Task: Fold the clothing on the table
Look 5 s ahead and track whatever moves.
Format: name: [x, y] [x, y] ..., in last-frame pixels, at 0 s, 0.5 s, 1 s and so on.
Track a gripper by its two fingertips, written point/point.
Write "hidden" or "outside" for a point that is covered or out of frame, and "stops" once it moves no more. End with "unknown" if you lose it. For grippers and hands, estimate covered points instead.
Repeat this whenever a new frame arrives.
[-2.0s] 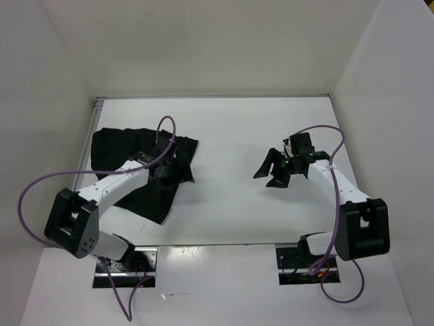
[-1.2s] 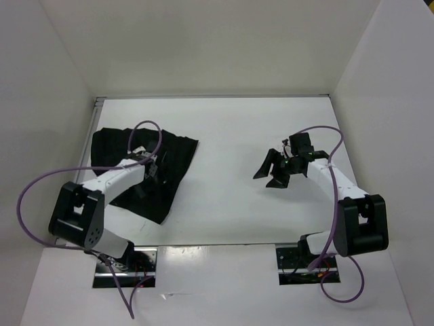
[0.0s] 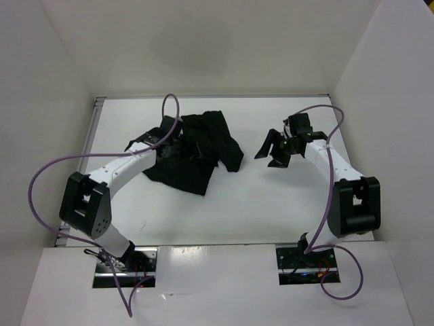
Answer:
black pleated skirt: [189, 150] [189, 150] [189, 150] [192, 149] [201, 146] [215, 149] [215, 149] [215, 148] [216, 136] [217, 125] [226, 123]
robot's left gripper: [187, 164]/[203, 157] [185, 191]/[200, 186] [191, 189]/[191, 189] [187, 189]/[187, 189] [175, 178]/[175, 178] [162, 170]/[180, 163] [165, 183]/[174, 179] [172, 178]/[174, 177] [175, 178]/[175, 178] [178, 177]/[178, 177] [177, 82]/[177, 82]
robot's right gripper: [255, 158]/[267, 165] [245, 158]/[258, 163] [239, 160]/[251, 164] [237, 161]/[237, 161] [251, 177]/[251, 177] [250, 167]/[257, 169] [252, 167]/[259, 169] [253, 173]/[261, 176] [253, 182]/[261, 185] [254, 186]/[254, 186] [274, 80]/[274, 80]

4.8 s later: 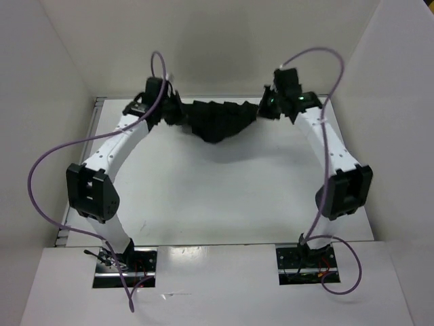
black pleated skirt: [218, 118] [238, 129] [229, 98] [222, 126] [224, 165] [226, 173] [224, 168] [223, 163] [225, 159] [226, 155] [227, 154]
robot's left gripper: [190, 118]/[190, 118] [167, 98]/[167, 98] [177, 82]/[177, 82] [172, 121]/[172, 121] [176, 186]/[176, 186] [169, 195]/[169, 195] [172, 183]/[172, 183] [178, 159]/[178, 159] [173, 143]/[188, 133] [155, 160]/[172, 149] [158, 171]/[175, 160]
robot's right gripper: [256, 115]/[256, 115] [294, 96]/[294, 96] [285, 95]/[285, 95] [279, 119]/[279, 119] [268, 194]/[268, 194] [270, 196]/[270, 196] [270, 183]/[270, 183] [269, 165]/[269, 165] [267, 127]/[277, 136] [258, 134]/[272, 141] [236, 148]/[250, 152]

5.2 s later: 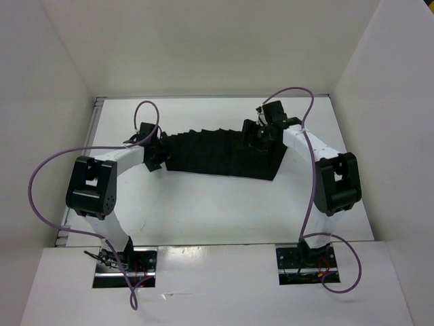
black pleated skirt: [227, 154] [228, 155] [229, 156] [228, 158] [222, 161] [230, 158] [234, 157] [230, 156] [228, 158] [233, 160] [245, 157]
robot's left gripper: [162, 166]/[177, 156] [178, 160]/[179, 160] [178, 160]/[178, 160] [183, 152]/[183, 152] [216, 155]/[216, 155] [210, 150]/[210, 150] [208, 151]/[208, 151] [219, 149]/[219, 149] [238, 151]/[238, 151] [249, 160]/[264, 153] [231, 130]/[236, 128]
robot's right gripper: [236, 149]/[250, 153] [236, 153]/[250, 157] [226, 156]/[226, 156] [216, 171]/[216, 171] [199, 174]/[199, 174] [227, 149]/[235, 155] [261, 156]/[273, 163] [251, 164]/[256, 168] [242, 168]/[244, 169] [248, 167]/[251, 170] [270, 140]/[275, 143]

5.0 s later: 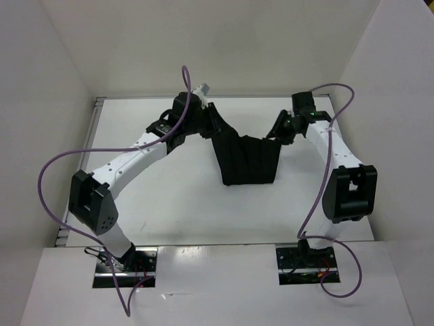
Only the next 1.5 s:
black pleated skirt: [245, 157] [248, 158] [253, 164] [253, 164]
robot's left gripper: [230, 131]/[233, 130] [225, 156]/[227, 155] [233, 146]/[238, 145] [246, 154]/[246, 154]
robot's right gripper: [267, 138]/[272, 142] [259, 164]/[265, 168] [265, 159]/[274, 165] [262, 149]/[268, 153]

